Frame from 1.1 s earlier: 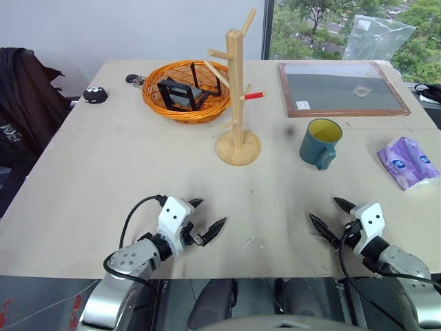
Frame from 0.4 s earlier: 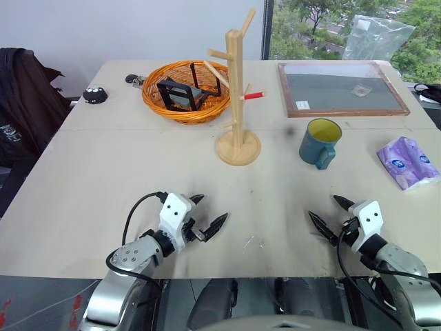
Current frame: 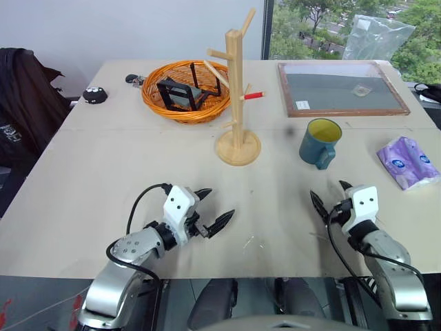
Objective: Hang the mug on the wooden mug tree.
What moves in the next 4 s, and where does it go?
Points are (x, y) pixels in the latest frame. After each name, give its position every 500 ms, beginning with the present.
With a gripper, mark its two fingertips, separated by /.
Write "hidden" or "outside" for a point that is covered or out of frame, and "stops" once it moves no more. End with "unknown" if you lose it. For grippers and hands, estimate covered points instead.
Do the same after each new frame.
teal mug with yellow interior: (320, 143) (318, 141) (315, 139) (315, 139) (315, 142) (288, 132) (266, 118) (257, 116) (251, 121)
left gripper: (212, 189)/(235, 210) (233, 173)/(252, 203) (234, 171)/(254, 201) (234, 170)/(254, 200) (233, 169)/(253, 198) (212, 144)/(239, 167) (198, 125)/(232, 142) (198, 125)/(235, 141) (202, 128)/(237, 144)
right gripper: (339, 181)/(310, 190) (346, 161)/(318, 162) (338, 155)/(320, 156) (334, 148)/(324, 151) (338, 141)/(331, 145) (307, 114)/(304, 121) (274, 90)/(275, 98) (260, 86)/(262, 93) (271, 62)/(267, 89)

